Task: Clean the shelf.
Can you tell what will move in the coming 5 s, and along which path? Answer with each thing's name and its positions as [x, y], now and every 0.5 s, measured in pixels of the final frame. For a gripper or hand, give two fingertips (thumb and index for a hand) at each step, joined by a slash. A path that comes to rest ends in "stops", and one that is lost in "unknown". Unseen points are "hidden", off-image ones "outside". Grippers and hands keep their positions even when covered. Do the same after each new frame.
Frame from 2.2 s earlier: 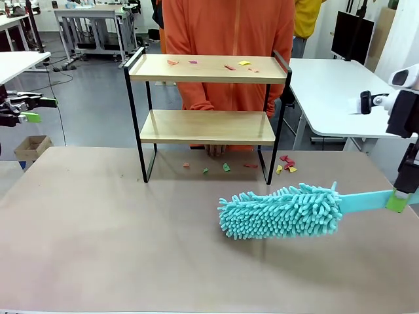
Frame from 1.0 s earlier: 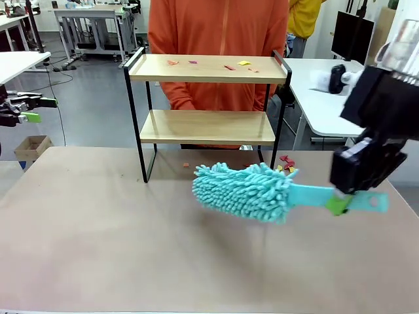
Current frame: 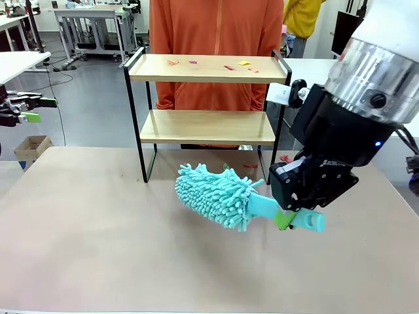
turquoise microfiber duster: [236, 200] [196, 194] [174, 188] [175, 183] [173, 184] [165, 182] [157, 178] [160, 179] [164, 179] [175, 177] [186, 175]
robot's right gripper: [285, 225]/[278, 225] [231, 223]/[224, 223] [182, 218]/[176, 217] [184, 212]/[178, 211] [179, 214]/[173, 213] [167, 208]/[162, 207] [154, 203]/[149, 202] [151, 201]/[146, 201] [159, 208]/[154, 208] [159, 209]/[155, 208] [180, 204]/[176, 204]

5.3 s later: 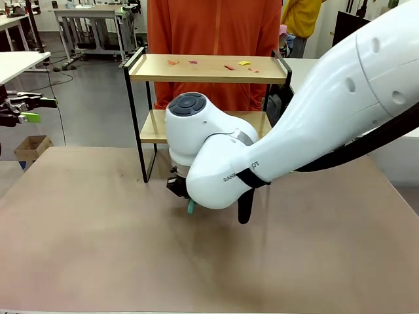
turquoise microfiber duster: [192, 174] [219, 170] [249, 168] [252, 169] [245, 165] [238, 167] [241, 175] [283, 183] [311, 176] [316, 173] [316, 173]
robot's right gripper: [197, 202]/[193, 202] [227, 198]/[223, 197] [258, 197]/[254, 196] [260, 197]/[255, 197] [259, 191]/[255, 191] [265, 190]/[261, 191] [295, 195]/[292, 197] [353, 186]/[351, 189] [407, 161]/[408, 164] stops

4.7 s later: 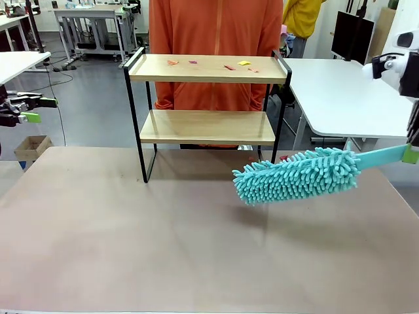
turquoise microfiber duster: [316, 173] [316, 173] [316, 173] [316, 173] [316, 173] [316, 173] [301, 145] [250, 80] [203, 33] [193, 33] [183, 25]
hand on the right: outside outside [219, 35]/[214, 38] [218, 51]/[212, 55] [217, 54]/[212, 58] [217, 54]/[212, 58] [217, 38]/[217, 41] [234, 71]/[237, 77] [251, 116]/[255, 124] outside outside
robot's right gripper: [408, 159]/[408, 162] [408, 159]/[408, 162] [408, 159]/[408, 162] [408, 159]/[408, 162] [408, 159]/[408, 162] [408, 159]/[408, 162] [405, 141]/[405, 143] [348, 77]/[346, 78] [252, 41]/[246, 40] [244, 42]/[237, 40] [226, 29]/[220, 27]

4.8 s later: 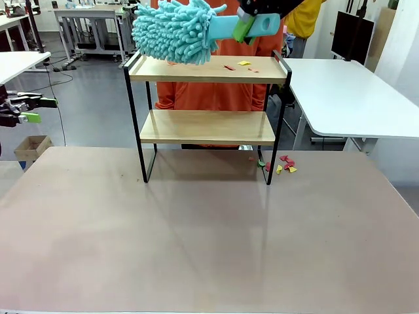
turquoise microfiber duster: [194, 31] [166, 16] [146, 23] [148, 35] [149, 50] [149, 53] [170, 53] [213, 54] [244, 55] [256, 54] [268, 53]
magenta paper scrap: hidden [193, 62] [193, 62] [193, 62] [193, 62] [193, 62] [200, 63] [209, 64] hidden hidden hidden
thin orange paper scrap: [254, 70] [254, 70] [254, 70] [254, 70] [254, 70] [254, 70] [254, 70] [255, 71] [256, 84] [252, 116] [247, 147]
robot's right gripper: [243, 40]/[236, 38] [188, 17]/[181, 14] [148, 31]/[141, 29] [150, 40]/[143, 38] [147, 65]/[140, 64] [147, 66]/[140, 65] [172, 64]/[166, 63] [221, 74]/[215, 73] [266, 82]/[260, 80] [292, 76]/[286, 75] [287, 84]/[281, 83]

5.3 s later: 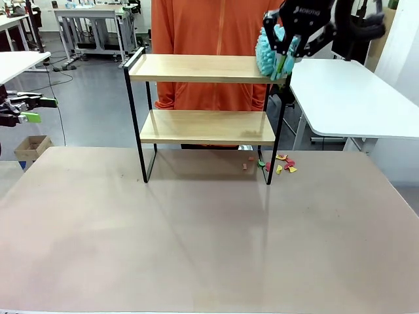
turquoise microfiber duster: [276, 52] [236, 39] [203, 67] [225, 133] [264, 180] [286, 205] [283, 207] [282, 202] [272, 176] [258, 166] [244, 155]
robot's left gripper: [40, 119]/[56, 104] [40, 119]/[56, 104] [40, 119]/[56, 104] [40, 119]/[56, 104] [40, 119]/[56, 104] [40, 119]/[56, 104] [40, 119]/[56, 104] [40, 119]/[56, 104] [56, 125]/[72, 106] [81, 147]/[89, 127] [80, 145]/[83, 130]
robot's right gripper: [286, 72]/[280, 71] [275, 58]/[270, 57] [270, 82]/[267, 82] [310, 130]/[309, 132] [359, 181]/[359, 184] [373, 191]/[374, 194] [371, 191]/[372, 194] [371, 191]/[372, 194] [351, 166]/[352, 169] [332, 148]/[333, 151] [317, 146]/[318, 149]

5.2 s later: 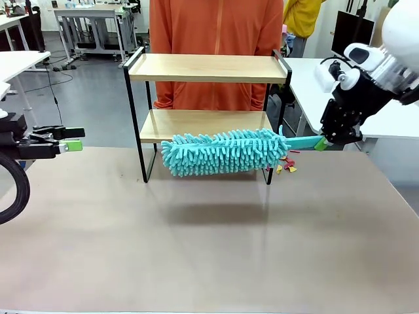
turquoise microfiber duster: [239, 151] [243, 152] [243, 152] [243, 152] [243, 152] [243, 152] [243, 153] [244, 155] [245, 156] [246, 157] [249, 160]
robot's left gripper: [81, 146]/[84, 132] [96, 151]/[100, 137] [134, 159]/[137, 145] [156, 167]/[161, 152] [174, 169]/[181, 153] [190, 173]/[198, 157] [204, 167]/[207, 160] [206, 165]/[207, 163] stops
robot's right gripper: [316, 146]/[317, 149] [318, 146]/[320, 150] [318, 147]/[319, 150] [318, 147]/[319, 150] [318, 147]/[319, 150] [318, 147]/[319, 150] [318, 147]/[320, 150] [319, 148]/[320, 151] [320, 149]/[321, 153] [322, 136]/[326, 146] [365, 80]/[368, 96]

